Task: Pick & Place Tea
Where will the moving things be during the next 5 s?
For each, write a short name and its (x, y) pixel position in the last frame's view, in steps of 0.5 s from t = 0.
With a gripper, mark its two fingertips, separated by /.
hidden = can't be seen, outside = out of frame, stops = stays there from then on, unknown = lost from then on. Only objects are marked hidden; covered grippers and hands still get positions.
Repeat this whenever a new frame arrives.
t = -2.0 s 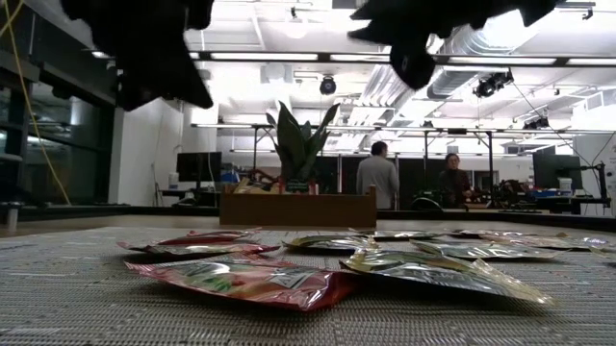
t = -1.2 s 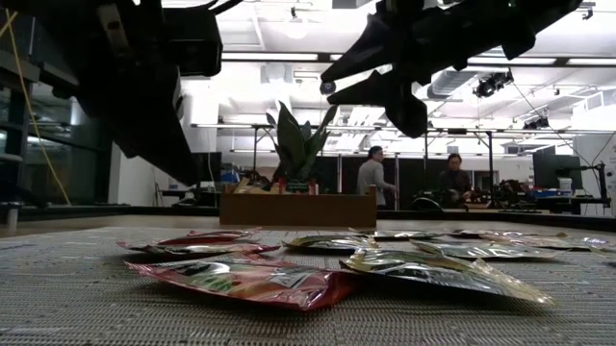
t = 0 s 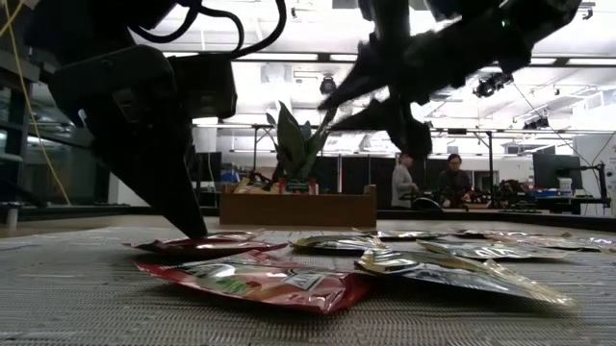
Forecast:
red tea packet: (210, 238) (210, 238) (210, 238) (210, 238) (210, 238) (210, 237) (210, 237) (210, 237) (210, 236) (213, 232) (226, 215)
robot's left gripper: (196, 243)/(196, 243) (197, 244)/(197, 244) (196, 245)/(196, 245) (197, 245)/(197, 245) (197, 245)/(197, 245) (202, 243)/(202, 243) (203, 242)/(203, 242) (202, 242)/(202, 242) (202, 242)/(202, 242) (204, 221)/(204, 221) (175, 148)/(174, 139)
robot's right gripper: (319, 110)/(327, 129) (286, 145)/(301, 178) (251, 181)/(275, 215) (253, 205)/(276, 236) (251, 196)/(267, 236) (236, 190)/(255, 228) (243, 210)/(254, 226) (250, 221)/(250, 221) (254, 225)/(254, 225) (251, 208)/(251, 208) (251, 197)/(251, 197)

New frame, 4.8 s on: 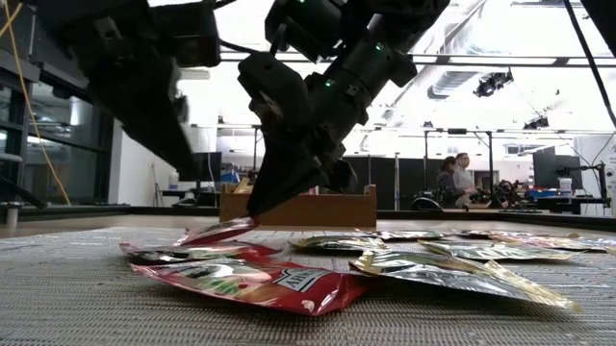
red tea packet: (217, 232) (241, 190) (260, 119) (281, 73) (279, 67) (290, 100) (303, 147) (296, 173) (298, 186) (299, 191) (300, 196)
robot's left gripper: (195, 171)/(192, 163) (167, 114)/(170, 105) (169, 113)/(173, 104) (170, 112)/(174, 104) (174, 110)/(180, 102) (174, 111)/(180, 102) (177, 108)/(184, 99) (177, 108)/(186, 99) (176, 108)/(186, 99) (177, 108)/(186, 98) (171, 112)/(180, 101)
robot's right gripper: (252, 209)/(252, 209) (253, 141)/(253, 141) (278, 68)/(278, 68) (294, 41)/(294, 41) (294, 40)/(294, 40) (303, 76)/(303, 76) (315, 120)/(315, 120) (308, 146)/(308, 146) (310, 160)/(310, 160) (310, 160)/(310, 160) (307, 135)/(311, 142)

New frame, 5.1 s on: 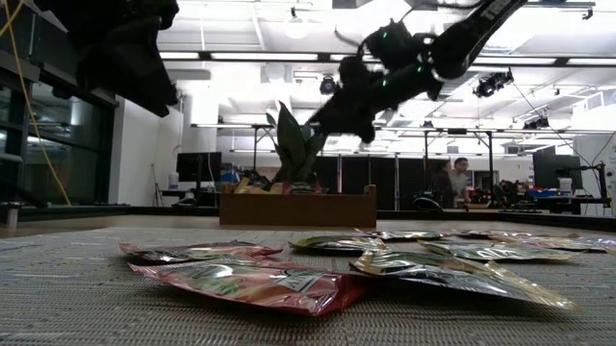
red tea packet: (200, 252) (200, 252) (200, 252) (200, 252) (200, 252) (200, 252) (194, 249) (186, 248) (178, 249) (170, 250) (167, 252)
robot's left gripper: (167, 114)/(176, 102) (120, 82)/(125, 62) (91, 62)/(95, 28) (71, 98)/(76, 54) (59, 115)/(73, 61) (67, 136)/(88, 75) (40, 191)/(68, 139) (89, 232)/(120, 193) (72, 249)/(106, 211) (89, 256)/(124, 218) (100, 246)/(102, 243)
robot's right gripper: (308, 119)/(312, 128) (309, 91)/(309, 91) (308, 54)/(308, 54) (278, 115)/(278, 115) (251, 189)/(251, 189) (228, 196)/(228, 196) (257, 267)/(257, 267) (245, 294)/(245, 294) (242, 293)/(242, 293) (238, 290)/(238, 290) (237, 290)/(237, 290)

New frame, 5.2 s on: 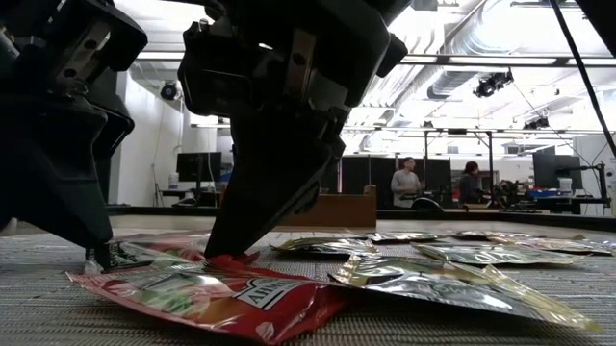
red tea packet: (167, 253) (189, 234) (183, 146) (206, 124) (234, 119) (271, 125) (302, 152) (297, 160) (293, 169) (291, 176) (291, 182)
robot's left gripper: (108, 242)/(109, 242) (133, 199)/(133, 199) (142, 100)/(142, 100) (178, 79)/(178, 79) (215, 87)/(215, 87) (259, 102)/(259, 102) (294, 126)/(294, 126) (290, 144)/(290, 144) (288, 146)/(288, 146) (288, 146)/(288, 146) (288, 162)/(288, 162)
robot's right gripper: (237, 289)/(237, 289) (226, 181)/(226, 182) (237, 33)/(237, 33) (319, 43)/(319, 43) (351, 77)/(351, 77) (427, 90)/(427, 91) (465, 110)/(465, 110) stops

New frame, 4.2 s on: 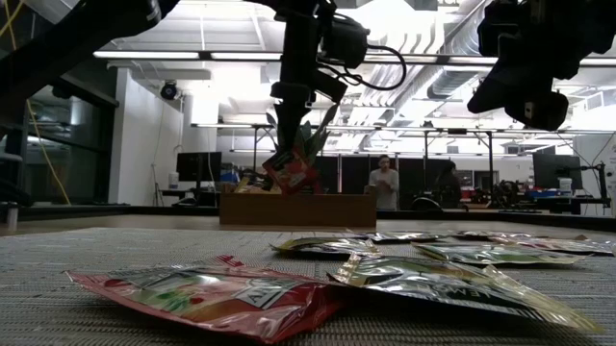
red tea packet: (291, 172) (291, 178) (291, 184) (291, 190) stops
robot's left gripper: (288, 146)/(288, 146) (289, 146)/(289, 146) (288, 165)/(288, 165) (287, 164)/(287, 164) (287, 161)/(285, 164) (288, 139)/(288, 144) (288, 59)/(296, 55) (250, 7)/(259, 1) (209, 46)/(216, 31) (188, 83)/(194, 66) (183, 94)/(188, 77)
robot's right gripper: (470, 110)/(470, 110) (470, 110)/(470, 110) (469, 110)/(469, 110) (469, 110)/(469, 110) (470, 110)/(470, 110) (472, 109)/(472, 109) (423, 91)/(423, 91) (359, 92)/(359, 93) (324, 115)/(325, 124) (293, 146)/(298, 155) (291, 164)/(295, 172)

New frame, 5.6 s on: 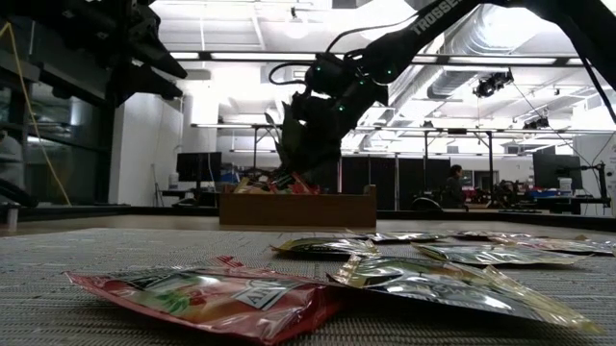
red tea packet: (291, 190) (290, 190) (288, 179) (288, 176) (292, 185) (294, 191) stops
robot's left gripper: (182, 94)/(187, 76) (182, 93)/(186, 75) (182, 93)/(187, 75) (182, 93)/(187, 75) (182, 93)/(187, 75) (183, 91)/(187, 73) (184, 90)/(188, 72) (184, 90)/(188, 72) (184, 88)/(187, 70) (185, 94)/(187, 74) (240, 80)/(240, 54)
robot's right gripper: (288, 168)/(290, 172) (289, 170)/(289, 170) (288, 158)/(288, 158) (288, 155)/(288, 155) (293, 168)/(293, 168) (305, 177)/(305, 177) (304, 176)/(304, 176) (299, 162)/(304, 165) (293, 102)/(298, 110) (379, 95)/(382, 99) (439, 123)/(441, 125)

